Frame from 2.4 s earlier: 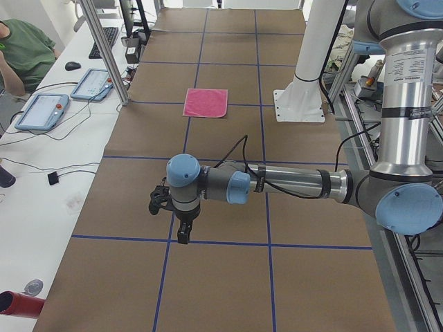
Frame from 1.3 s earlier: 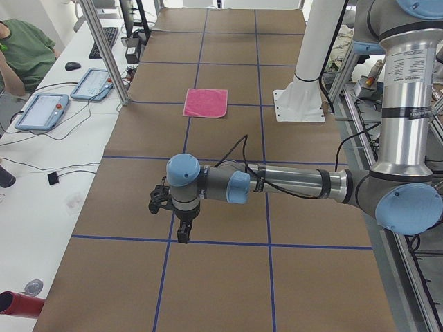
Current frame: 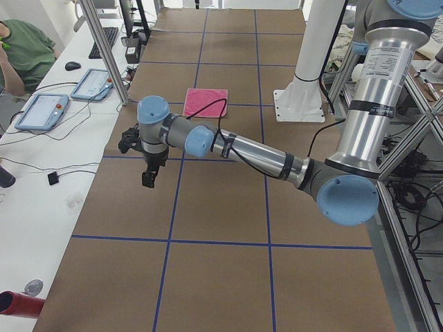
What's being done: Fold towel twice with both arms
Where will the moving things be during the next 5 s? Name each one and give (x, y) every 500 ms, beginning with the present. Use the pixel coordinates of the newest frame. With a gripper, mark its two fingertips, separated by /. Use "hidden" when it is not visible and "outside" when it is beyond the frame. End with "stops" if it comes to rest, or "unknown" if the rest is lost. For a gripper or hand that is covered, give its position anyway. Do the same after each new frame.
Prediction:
robot's left gripper: (152, 186)/(163, 167) (170, 146)/(175, 129) (195, 125)/(194, 109) (216, 112)/(211, 98) (223, 115)/(218, 102) (223, 118)/(219, 105) (224, 118)/(220, 107) (225, 117)/(221, 108) (224, 112)/(223, 111) (222, 106)/(222, 106) (215, 100)/(215, 100)
robot's right gripper: (199, 9)/(200, 5) (193, 18)/(193, 13) (194, 31)/(194, 27) (194, 36)/(195, 32) (195, 38)/(196, 34) (195, 39)/(196, 34) (195, 39)/(196, 35) (195, 39)/(196, 35) (195, 39)/(196, 35) (195, 39)/(196, 35) (198, 43)/(200, 39)

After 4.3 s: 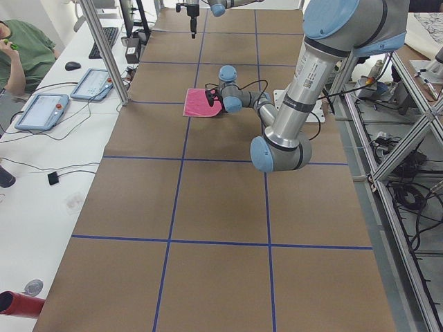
robot's left gripper: (223, 110)/(223, 110) (219, 101)/(219, 101) (211, 102)/(211, 102) stops
robot's right gripper: (195, 39)/(196, 34) (197, 41)/(198, 37) (200, 46)/(202, 42) (205, 55)/(207, 50) (210, 69)/(213, 65) (212, 76)/(219, 73) (215, 83)/(225, 80) (218, 87)/(228, 84) (220, 89)/(229, 87) (219, 90)/(226, 88) (221, 90)/(224, 89)

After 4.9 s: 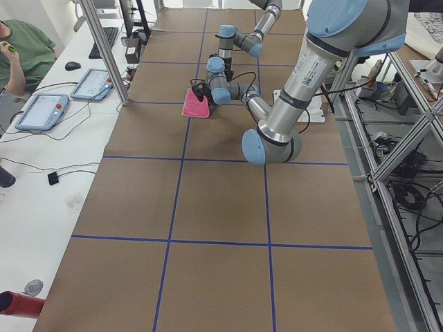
pink and grey towel: (201, 102) (201, 102) (201, 102) (199, 102) (195, 103) (193, 103) stops
robot's left gripper: (210, 104)/(210, 104) (209, 104)/(209, 104) (212, 101)/(212, 101) (209, 100)/(209, 100) (202, 103)/(202, 103) (195, 105)/(194, 105) (189, 103)/(189, 103) (184, 104)/(184, 104) (183, 106)/(183, 106) (183, 107)/(183, 107) (185, 107)/(182, 103)
robot's right gripper: (220, 90)/(225, 89) (223, 89)/(223, 89) (222, 88)/(222, 88) (215, 84)/(215, 84) (208, 87)/(208, 87) (203, 85)/(203, 85) (199, 83)/(199, 83) (195, 85)/(195, 85) stops

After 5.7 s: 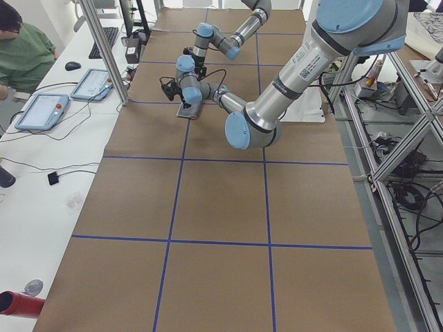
pink and grey towel: (190, 104) (190, 104) (190, 104) (190, 104) (190, 104) (190, 104) (193, 102) (197, 100) (207, 101) (218, 104) (224, 105)
robot's left gripper: (184, 107)/(176, 95) (175, 107)/(167, 94) (170, 119)/(162, 105) (170, 121)/(163, 107) stops
robot's right gripper: (186, 83)/(198, 83) (190, 84)/(200, 81) (197, 87)/(206, 82) (201, 91)/(209, 86) (201, 91)/(206, 87) (201, 89)/(204, 88) (203, 88)/(203, 88) (209, 85)/(209, 85) (226, 85)/(226, 85) (240, 95)/(240, 95) (240, 97)/(241, 97)

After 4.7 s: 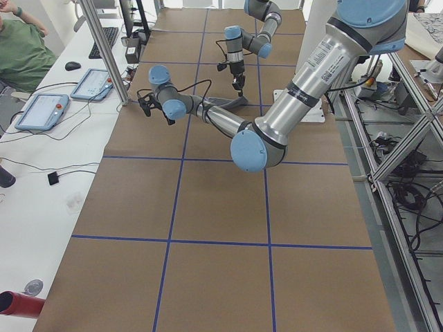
robot's left gripper: (170, 124)/(162, 110) (171, 123)/(163, 109) (181, 112)/(172, 99) (214, 98)/(204, 86) (227, 106)/(218, 94) (227, 109)/(219, 97) (226, 111)/(218, 99) (223, 112)/(216, 100) (220, 110)/(213, 98) (225, 111)/(218, 98) (236, 114)/(229, 101)
robot's right gripper: (241, 97)/(241, 97) (235, 95)/(238, 92) (210, 69)/(218, 66) (195, 54)/(201, 51) stops

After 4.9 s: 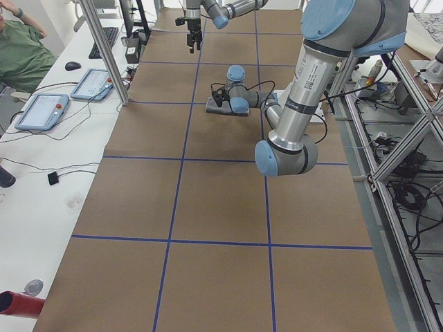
robot's left gripper: (232, 113)/(226, 100) (242, 116)/(236, 103) (246, 116)/(240, 103) (246, 115)/(240, 104) (246, 116)/(240, 105) (246, 116)/(241, 106) (248, 115)/(243, 107) (247, 112)/(245, 108) (246, 109)/(246, 108) (246, 103)/(245, 102) (238, 96)/(238, 95)

